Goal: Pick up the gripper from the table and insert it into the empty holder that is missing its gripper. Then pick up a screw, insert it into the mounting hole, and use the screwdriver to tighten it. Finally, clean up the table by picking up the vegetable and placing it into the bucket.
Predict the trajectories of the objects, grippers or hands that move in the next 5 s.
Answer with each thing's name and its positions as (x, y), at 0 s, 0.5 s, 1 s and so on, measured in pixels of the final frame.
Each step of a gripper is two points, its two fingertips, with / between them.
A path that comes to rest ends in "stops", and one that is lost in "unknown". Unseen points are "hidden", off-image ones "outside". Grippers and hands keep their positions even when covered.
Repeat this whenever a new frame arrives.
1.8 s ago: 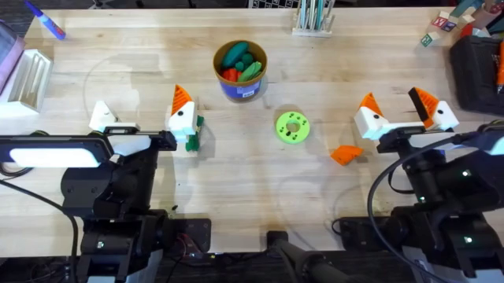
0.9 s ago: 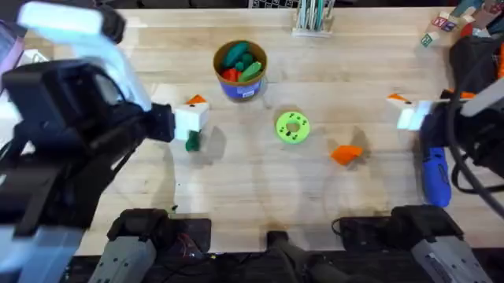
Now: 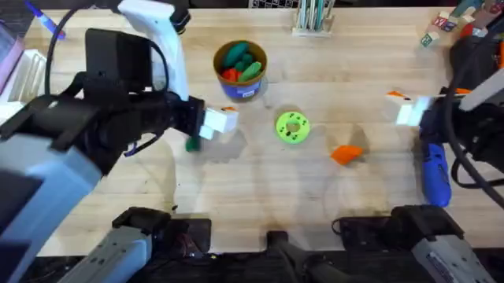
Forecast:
orange gripper fingertip: (346, 155) (346, 155) (346, 155) (346, 155) (346, 155) (346, 155) (346, 155) (346, 155) (346, 155) (346, 154) (332, 129)
left gripper: (185, 102)/(232, 107) (188, 97)/(245, 117) (191, 92)/(259, 127) (193, 96)/(262, 131) (194, 102)/(261, 133) (194, 102)/(261, 133) (194, 102)/(261, 133) (194, 102)/(261, 133) (194, 102)/(261, 133) (194, 102)/(261, 133) (200, 104)/(264, 138)
right gripper: (387, 94)/(443, 89) (387, 94)/(443, 89) (387, 94)/(443, 89) (387, 94)/(443, 89) (387, 94)/(443, 89) (380, 106)/(430, 98) (347, 159)/(377, 137) (341, 163)/(363, 141) (341, 164)/(360, 142) (344, 161)/(355, 147) (335, 133)/(341, 123)

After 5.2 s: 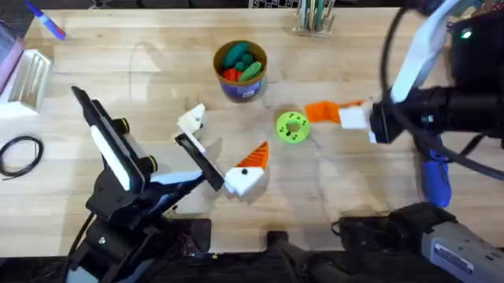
orange gripper fingertip: (323, 112) (265, 115) (250, 125) (238, 127) (226, 121) (221, 119) (220, 120) (219, 121) (222, 124) (232, 132) (237, 137)
left gripper: (203, 105)/(267, 141) (227, 117)/(280, 171) (227, 117)/(280, 172) (222, 115)/(277, 165) (211, 110)/(270, 150) (207, 109)/(267, 144) (207, 109)/(268, 144) (208, 109)/(268, 145) (214, 112)/(272, 151) (237, 123)/(279, 168) (260, 136)/(282, 179)
right gripper: (328, 116)/(334, 105) (273, 118)/(276, 120) (260, 124)/(264, 129) (249, 121)/(253, 128) (235, 115)/(241, 124) (227, 113)/(233, 122) (223, 112)/(229, 122) (218, 111)/(225, 122) (219, 112)/(228, 122) (222, 114)/(234, 122) (234, 118)/(245, 122)

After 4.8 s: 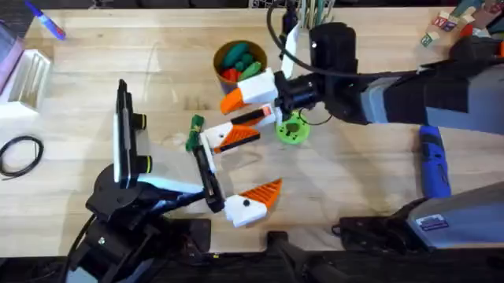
right gripper: (222, 112)/(232, 122) (252, 128)/(266, 122) (278, 141)/(294, 123) (286, 141)/(295, 127) (286, 135)/(291, 129) (289, 128)/(294, 123) (278, 110)/(283, 106) (245, 107)/(250, 103) (222, 130)/(227, 127) stops

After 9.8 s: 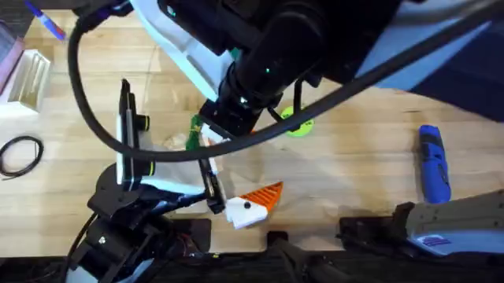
right gripper: (217, 138)/(226, 130) (219, 132)/(231, 122) (221, 127)/(236, 114) (223, 121)/(236, 107) (221, 116)/(222, 102) (213, 128)/(212, 115) (205, 137)/(202, 127) (204, 136)/(201, 126) (204, 134)/(202, 125) (208, 136)/(206, 126) (213, 138)/(210, 127)

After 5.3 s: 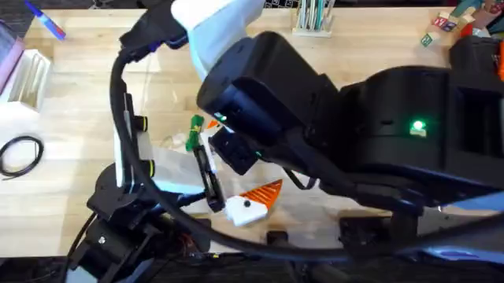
orange gripper fingertip: hidden hidden hidden hidden hidden (237, 136) (237, 136) (244, 147) (248, 156) stops
small black screw: hidden hidden hidden hidden hidden hidden (220, 134) (226, 147) (229, 156) stops
left gripper: (261, 135)/(282, 179) (261, 135)/(282, 178) (261, 135)/(282, 179) (261, 135)/(282, 179) (261, 135)/(283, 179) (260, 135)/(282, 179) (260, 134)/(281, 178) (266, 145)/(275, 164) (270, 153)/(271, 155) stops
right gripper: (209, 136)/(207, 126) (206, 133)/(204, 123) (208, 136)/(206, 126) (208, 138)/(206, 129) (209, 140)/(206, 132) (209, 140)/(209, 122) (255, 137)/(280, 105) (293, 156)/(324, 113) (325, 156)/(355, 120) (371, 133)/(408, 114) (417, 120)/(465, 116)

